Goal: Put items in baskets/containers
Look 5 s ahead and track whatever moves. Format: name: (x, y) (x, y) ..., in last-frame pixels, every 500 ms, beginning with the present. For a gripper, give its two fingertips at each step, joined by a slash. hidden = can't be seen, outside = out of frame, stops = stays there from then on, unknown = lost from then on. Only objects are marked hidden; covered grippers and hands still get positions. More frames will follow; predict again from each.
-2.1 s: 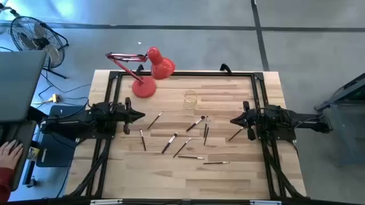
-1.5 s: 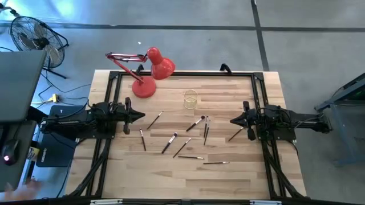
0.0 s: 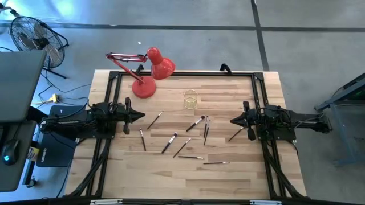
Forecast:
thin black makeup brush: (155, 120) (155, 120) (155, 120) (155, 120) (155, 120) (155, 120) (158, 122) (168, 131) stops
robot's left gripper: (145, 116)/(145, 116) (145, 114)/(145, 115) (143, 113)/(143, 113) (146, 111)/(146, 111) (157, 116)/(157, 116) (153, 114)/(154, 115) (151, 116)/(154, 119) (151, 120)/(154, 123) (160, 117)/(162, 118) (165, 119)/(167, 120) (167, 129)/(170, 130)
robot's right gripper: (230, 122)/(230, 122) (230, 122)/(230, 122) (230, 122)/(230, 122) (230, 122)/(230, 122) (230, 122)/(230, 122) (230, 122)/(230, 122) (230, 122)/(230, 122) (230, 122)/(230, 122) (230, 122)/(230, 122) (230, 122)/(230, 122) (230, 113)/(230, 113)

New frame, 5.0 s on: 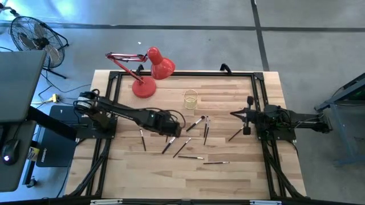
robot's left gripper: (167, 129)/(170, 130) (172, 137)/(175, 137) (172, 134)/(174, 134) (167, 135)/(170, 136) (168, 136)/(171, 137) (171, 131)/(173, 133) (167, 132)/(170, 134) (165, 135)/(167, 137) (165, 139)/(165, 139) (163, 138)/(163, 138) (162, 133)/(162, 133)
robot's right gripper: (230, 113)/(230, 113) (230, 115)/(230, 115) (230, 116)/(230, 115) (230, 116)/(230, 115) (230, 115)/(230, 115) (230, 115)/(230, 115) (230, 115)/(230, 115) (230, 115)/(230, 115) (230, 115)/(230, 115) (222, 120)/(222, 120) (207, 127)/(207, 127)

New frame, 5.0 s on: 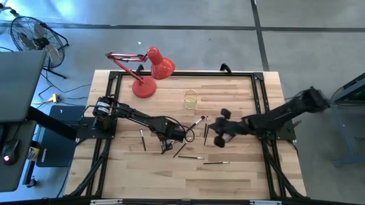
robot's right gripper: (207, 127)/(207, 127) (195, 131)/(195, 131) (193, 130)/(193, 130) (182, 131)/(182, 131) (181, 127)/(181, 127) (182, 128)/(182, 128) (182, 129)/(182, 129) (181, 127)/(181, 127) (182, 128)/(182, 128) stops

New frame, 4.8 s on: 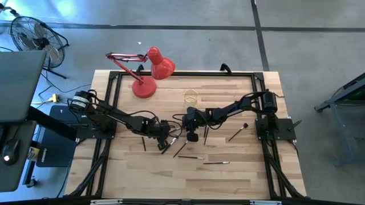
thin black makeup brush: (171, 134) (171, 134) (171, 132) (173, 125) (175, 118) (178, 112) (182, 108) (184, 108) (184, 108) (184, 109) (188, 101)
robot's left gripper: (165, 133)/(166, 136) (164, 132)/(166, 136) (160, 135)/(160, 136) (161, 135)/(161, 135) (160, 130)/(161, 130) (175, 121)/(175, 122) (180, 119)/(180, 119) (181, 119)/(181, 120) (181, 119)/(181, 120) (181, 118)/(182, 120) (177, 117)/(179, 120)
robot's right gripper: (183, 129)/(183, 129) (184, 130)/(184, 130) (184, 130)/(184, 130) (184, 128)/(184, 127) (197, 122)/(199, 119) (191, 117)/(192, 114) (184, 110)/(186, 107) (184, 106)/(185, 104) (185, 104)/(185, 103) (185, 104)/(185, 103) (187, 100)/(187, 100)

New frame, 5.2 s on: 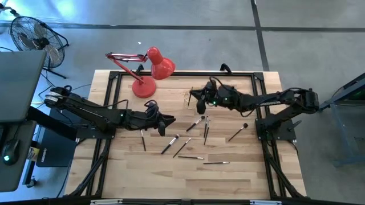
thick black makeup brush: (170, 144) (170, 144) (170, 144) (170, 144) (170, 144) (170, 144) (170, 144) (170, 144) (164, 142) (158, 140) (154, 138)
robot's left gripper: (174, 117)/(176, 119) (173, 118)/(175, 120) (173, 118)/(175, 120) (173, 118)/(175, 120) (173, 119)/(174, 121) (174, 127)/(176, 129) (172, 139)/(174, 142) (172, 143)/(174, 145) (170, 139)/(172, 141) (152, 130)/(155, 131) (152, 133)/(155, 134)
robot's right gripper: (191, 92)/(191, 91) (191, 90)/(191, 89) (190, 91)/(192, 89) (197, 91)/(199, 88) (211, 109)/(211, 109) (217, 123)/(217, 123) (216, 122)/(216, 122) (217, 125)/(217, 125) stops

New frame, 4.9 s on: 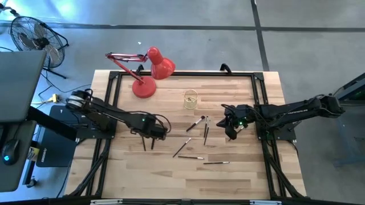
thick black makeup brush: (154, 138) (154, 138) (153, 138) (165, 134) (174, 129) (177, 125) (177, 109) (185, 95) (192, 91) (192, 97) hidden
robot's left gripper: (151, 133)/(154, 133) (153, 133)/(156, 133) (152, 135)/(156, 136) (156, 134)/(157, 134) (169, 120)/(170, 120) (171, 118)/(172, 119) (178, 106)/(179, 107) (186, 90)/(187, 91) (196, 87)/(197, 89) (199, 87)/(200, 91) (211, 106)/(211, 107)
robot's right gripper: (217, 125)/(217, 125) (217, 125)/(217, 125) (217, 125)/(217, 125) (217, 125)/(217, 125) (217, 127)/(217, 127) (217, 128)/(217, 128) (216, 124)/(216, 124) (213, 114)/(213, 114) (214, 110)/(214, 110) (214, 109)/(214, 109) (215, 116)/(215, 116)

